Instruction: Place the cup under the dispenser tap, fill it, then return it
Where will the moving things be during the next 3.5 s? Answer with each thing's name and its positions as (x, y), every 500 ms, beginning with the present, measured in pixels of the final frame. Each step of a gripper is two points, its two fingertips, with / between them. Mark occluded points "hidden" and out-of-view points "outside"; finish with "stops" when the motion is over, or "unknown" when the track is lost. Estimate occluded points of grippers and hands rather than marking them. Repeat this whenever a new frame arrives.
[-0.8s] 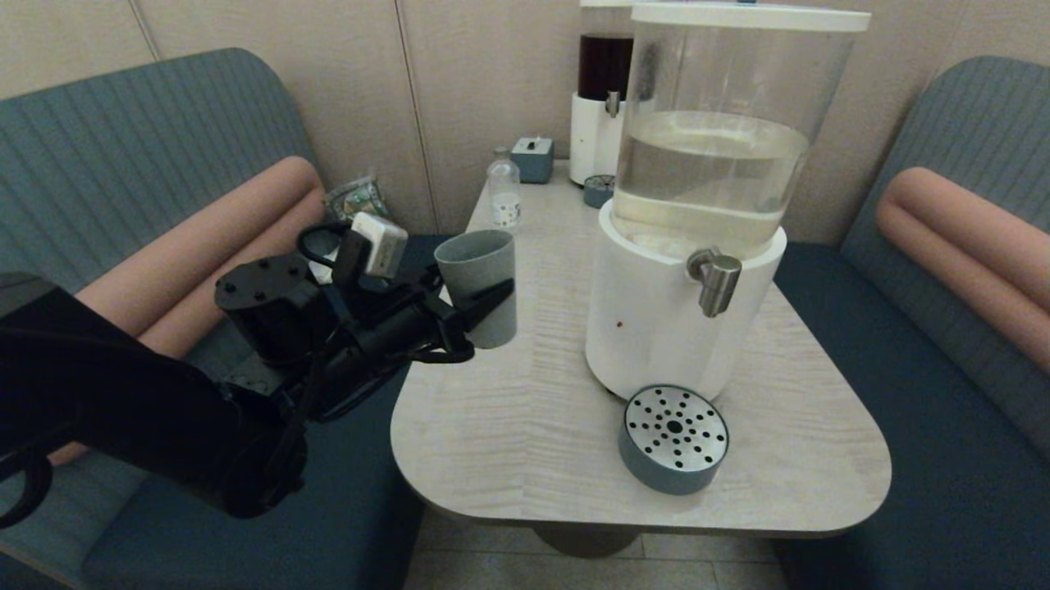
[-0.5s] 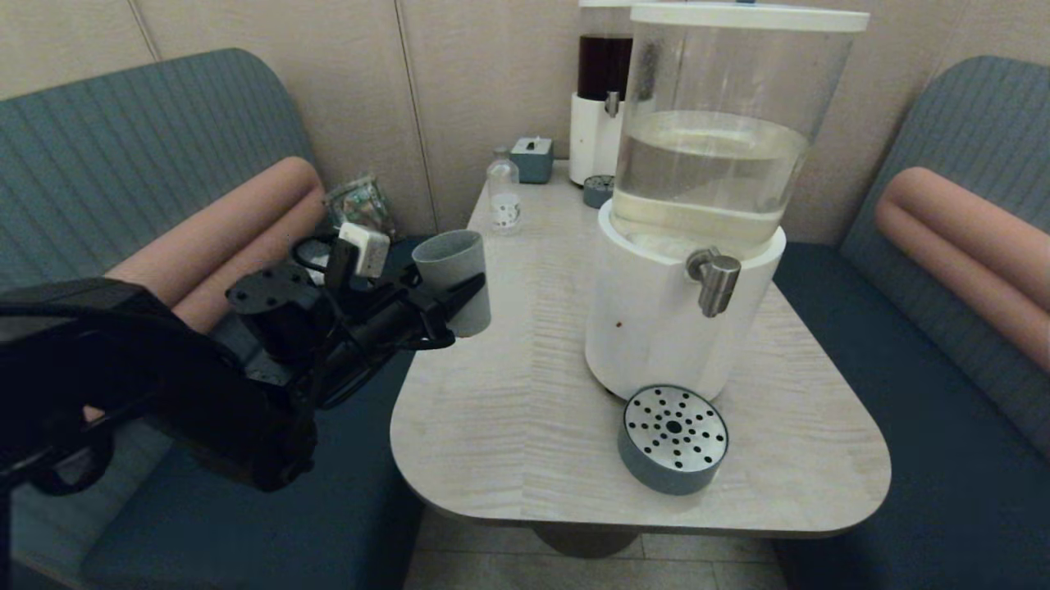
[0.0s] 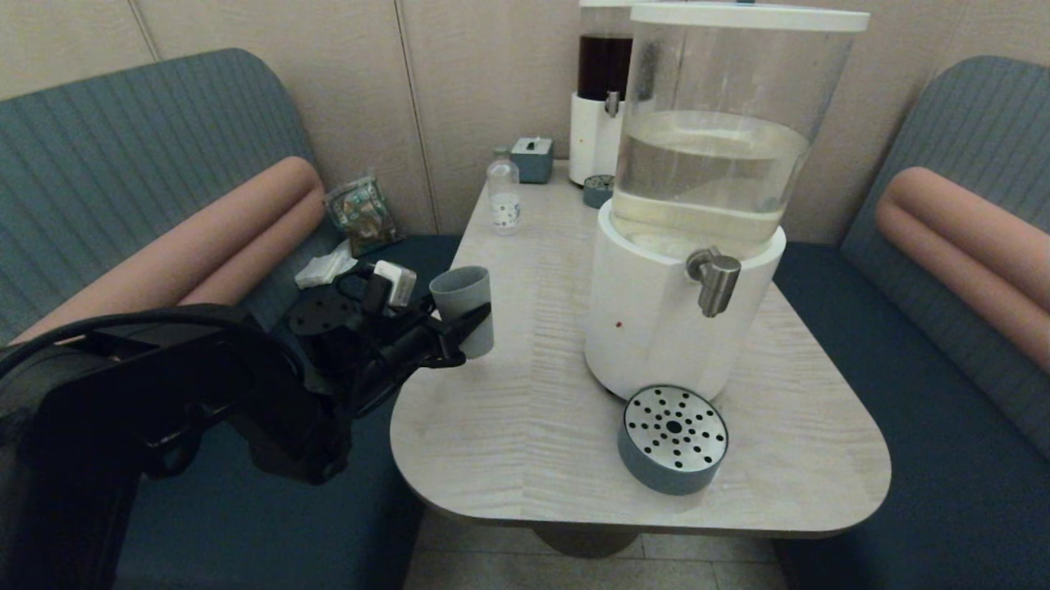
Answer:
gray cup: (464, 311) (472, 330) stops
robot's left gripper: (455, 289)/(486, 303) (460, 315)/(493, 330) (459, 321)/(502, 342) (442, 336)/(492, 360) (397, 307)/(434, 322) (124, 238)/(125, 238) outside outside

